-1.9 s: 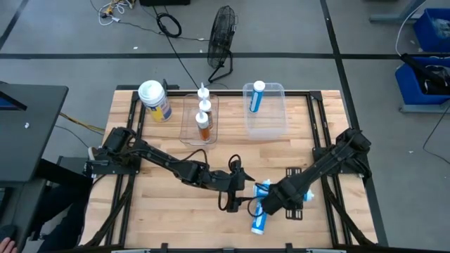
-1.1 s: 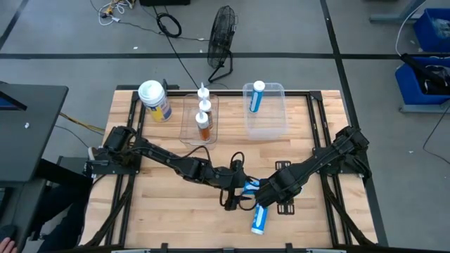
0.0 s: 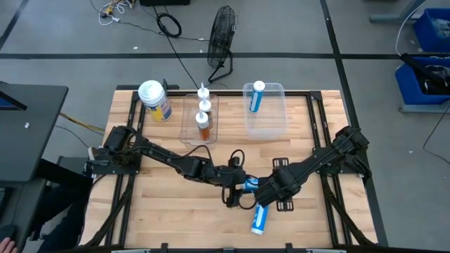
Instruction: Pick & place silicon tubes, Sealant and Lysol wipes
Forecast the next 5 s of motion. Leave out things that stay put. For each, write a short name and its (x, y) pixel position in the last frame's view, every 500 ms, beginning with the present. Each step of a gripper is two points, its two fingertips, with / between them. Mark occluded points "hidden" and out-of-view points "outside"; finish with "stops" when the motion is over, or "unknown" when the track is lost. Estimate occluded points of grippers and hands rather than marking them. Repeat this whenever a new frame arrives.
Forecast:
blue silicone tube: (266, 186) (260, 185) (252, 188) (250, 186) (249, 187) (249, 187) (249, 187) (249, 187) (249, 187) (246, 192) (247, 191)
blue silicone tube: (262, 208) (260, 207) (252, 205) stops
robot's left gripper: (251, 182)/(251, 193) (241, 181)/(241, 192) (232, 183)/(232, 193) (228, 183)/(229, 194) stops
robot's right gripper: (281, 190)/(280, 178) (276, 187)/(275, 172) (268, 188)/(269, 176) (267, 190)/(269, 180) (275, 192)/(277, 182) (276, 200)/(280, 190) (278, 193)/(282, 187) (271, 192)/(276, 184) (274, 192)/(278, 184) (269, 196)/(272, 187) (268, 204)/(270, 193)

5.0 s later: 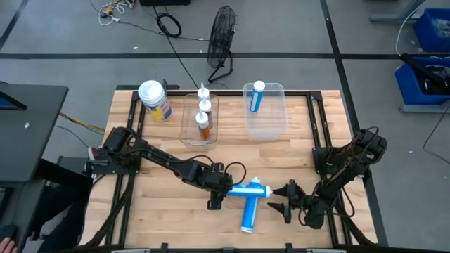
blue silicone tube: (247, 190) (245, 194) (245, 195) (245, 195) (247, 192) (249, 189) (257, 163) (269, 131) (273, 108) (268, 102) (266, 102)
blue silicone tube: (251, 206) (250, 206) (250, 206) (251, 206) (253, 207) (256, 207) (261, 208) (267, 209) (273, 211) (281, 212) (289, 214)
robot's left gripper: (226, 185)/(225, 196) (224, 189)/(222, 200) (224, 188)/(223, 199) (225, 187)/(224, 198) (227, 178)/(227, 197) (226, 177)/(226, 196) (220, 165)/(220, 185) (220, 164)/(221, 183) (222, 162)/(222, 182) stops
robot's right gripper: (268, 204)/(270, 192) (264, 204)/(266, 191) (259, 204)/(260, 191) (258, 203)/(259, 193) (260, 199)/(261, 189) (263, 195)/(263, 185) (269, 175)/(271, 164) (281, 140)/(286, 129) (285, 110)/(293, 101) (271, 101)/(278, 93) (265, 98)/(272, 92)

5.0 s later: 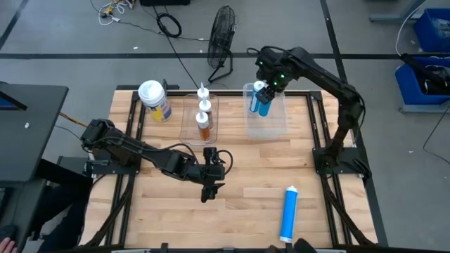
blue silicone tube: (266, 101) (262, 107) (260, 110) stops
blue silicone tube: (289, 214) (294, 216) (298, 217) (301, 218) (305, 219) (309, 220) stops
robot's left gripper: (225, 163)/(225, 183) (225, 163)/(225, 183) (225, 163)/(225, 183) (225, 163)/(225, 183) (226, 162)/(226, 182) (227, 161)/(226, 181) (227, 162)/(226, 182) (231, 169)/(226, 189) (233, 170)/(227, 190) stops
robot's right gripper: (266, 98)/(273, 92) (258, 100)/(264, 95) (258, 106)/(263, 100) (260, 110)/(267, 102) (263, 107)/(270, 99) (264, 100)/(271, 94) (269, 144)/(275, 136) (284, 187)/(293, 181) (300, 219)/(313, 216) (303, 228)/(321, 224) (301, 228)/(318, 224)

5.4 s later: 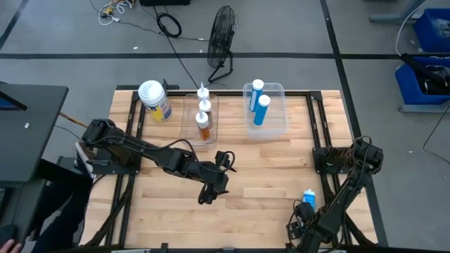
blue silicone tube: (308, 219) (297, 212) (284, 203) (276, 200) (266, 195) (259, 193) (255, 193) (254, 192) (254, 191) (254, 188) (254, 179)
robot's left gripper: (236, 171)/(229, 191) (233, 171)/(228, 191) (236, 165)/(234, 186) (234, 167)/(231, 188) (234, 168)/(232, 188) (238, 167)/(236, 188) (242, 171)/(240, 192) (240, 175)/(239, 190) (240, 177)/(239, 189) (242, 174)/(240, 186) (243, 165)/(242, 178)
robot's right gripper: (298, 227)/(313, 223) (297, 224)/(305, 218) (286, 214)/(293, 207) (280, 211)/(286, 203) (269, 205)/(275, 197) (261, 200)/(266, 191) (256, 199)/(260, 189) (255, 198)/(259, 188) (254, 197)/(259, 186) (256, 197)/(262, 186) (265, 199)/(271, 188)

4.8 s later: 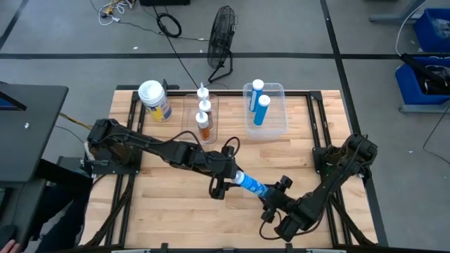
blue silicone tube: (254, 186) (254, 169) (252, 131) (250, 120) (248, 117) (231, 143) (238, 181) (240, 185) (241, 190) (241, 186) (242, 187)
robot's left gripper: (243, 170)/(241, 183) (246, 159)/(244, 172) (245, 123)/(245, 136) (241, 100)/(242, 112) (242, 105)/(243, 116) (232, 127)/(231, 139) (237, 166)/(235, 178) (243, 179)/(240, 191) (244, 178)/(240, 192) (243, 166)/(240, 180) (233, 165)/(231, 177)
robot's right gripper: (260, 196)/(266, 185) (270, 200)/(276, 190) (269, 200)/(275, 190) (268, 200)/(274, 190) (264, 196)/(271, 185) (264, 193)/(271, 183) (267, 196)/(273, 186) (268, 198)/(274, 188) (268, 198)/(274, 188) (268, 198)/(274, 188) (265, 192)/(270, 181)

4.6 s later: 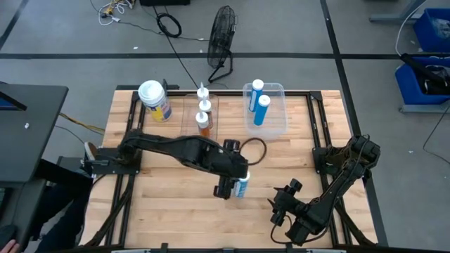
robot's left gripper: (241, 165)/(239, 179) (228, 162)/(227, 173) (208, 150)/(208, 151) (208, 181)/(208, 181) (202, 176)/(202, 176) (198, 169)/(198, 169) (190, 166)/(190, 166) stops
robot's right gripper: (268, 198)/(274, 188) (264, 194)/(268, 183) (260, 199)/(263, 188) (261, 199)/(263, 188) (259, 201)/(259, 190) (250, 192)/(251, 173) (242, 189)/(243, 170) (239, 189)/(240, 167) (240, 190)/(241, 169) (240, 194)/(241, 173) (240, 193)/(241, 175)

